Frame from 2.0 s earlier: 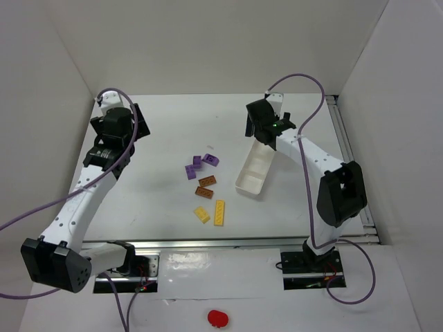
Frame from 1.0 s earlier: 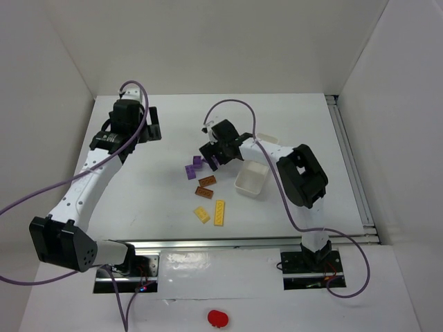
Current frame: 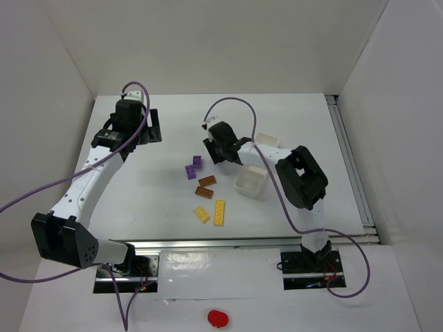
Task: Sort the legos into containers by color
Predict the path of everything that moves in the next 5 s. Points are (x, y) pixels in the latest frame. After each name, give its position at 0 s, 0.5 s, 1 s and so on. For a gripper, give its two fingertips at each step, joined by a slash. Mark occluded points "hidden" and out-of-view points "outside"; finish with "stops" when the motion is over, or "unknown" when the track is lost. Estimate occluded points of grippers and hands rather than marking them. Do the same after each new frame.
brown lego: (204, 192) (204, 192) (204, 192) (204, 192) (204, 192) hidden hidden hidden hidden hidden (261, 167)
robot's left gripper: (131, 136)/(156, 133) (141, 136)/(166, 134) (148, 140)/(172, 138) (140, 141)/(164, 138) (138, 142)/(163, 139) (139, 143)/(163, 139) stops
robot's right gripper: (214, 157)/(221, 153) (263, 139)/(271, 140) (260, 138)/(278, 141) (211, 164)/(228, 158) (200, 200)/(213, 188) (205, 201)/(216, 191) (202, 194)/(207, 189) (232, 168)/(239, 165) (255, 163)/(263, 162) (242, 162)/(260, 158) (215, 211)/(235, 203)

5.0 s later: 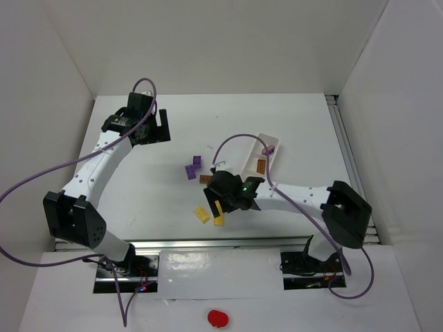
long yellow lego: (219, 212) (219, 212) (221, 211) (227, 198) hidden hidden (257, 182) (257, 182) (257, 182) (257, 182) hidden
robot's left gripper: (142, 141)/(166, 138) (142, 141)/(166, 138) (142, 141)/(166, 138) (142, 141)/(166, 138) (144, 142)/(168, 139) (144, 141)/(168, 138) (145, 139)/(169, 135) (134, 134)/(159, 130) stops
robot's right gripper: (216, 210)/(235, 201) (213, 213)/(225, 208) (215, 212)/(225, 206) (220, 202)/(227, 197) (235, 166)/(243, 161) (239, 175)/(255, 164) (234, 169)/(248, 161) (200, 215)/(214, 199) (202, 218)/(207, 211) (215, 189)/(223, 186) (245, 171)/(253, 172)

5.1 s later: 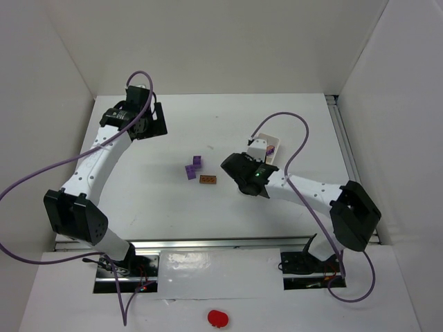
purple square lego: (197, 162) (197, 162) (197, 162) hidden (197, 162) hidden hidden (261, 145) (261, 145) hidden (261, 145)
robot's right gripper: (249, 170)/(257, 172) (240, 173)/(258, 175) (200, 157)/(220, 153) (190, 162)/(204, 159) (196, 157)/(203, 155) (256, 122)/(264, 124) (262, 129)/(269, 132) (258, 131)/(270, 137) (254, 132)/(266, 136) (187, 164)/(204, 157) (185, 174)/(193, 170)

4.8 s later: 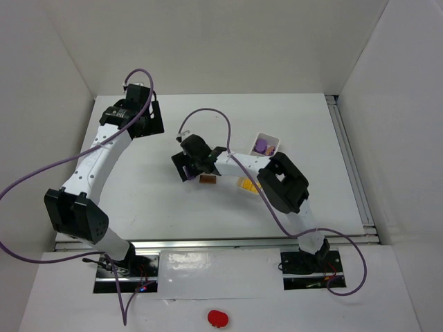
purple rectangular lego: (190, 172) hidden hidden (267, 147) (268, 148) hidden hidden (269, 147) (269, 147) hidden hidden
brown lego: (208, 179) (208, 179) (208, 179) (208, 179) (208, 179) (208, 179) (208, 179) (210, 178) (221, 172) hidden (256, 165)
robot's right gripper: (182, 175)/(198, 167) (192, 168)/(199, 165) (264, 129)/(272, 130) (265, 141)/(273, 143) (262, 144)/(277, 147) (251, 139)/(260, 140) (205, 193)/(221, 180) (206, 179)/(219, 169) (215, 172)/(221, 168) (258, 144)/(266, 145) (254, 156)/(270, 158)

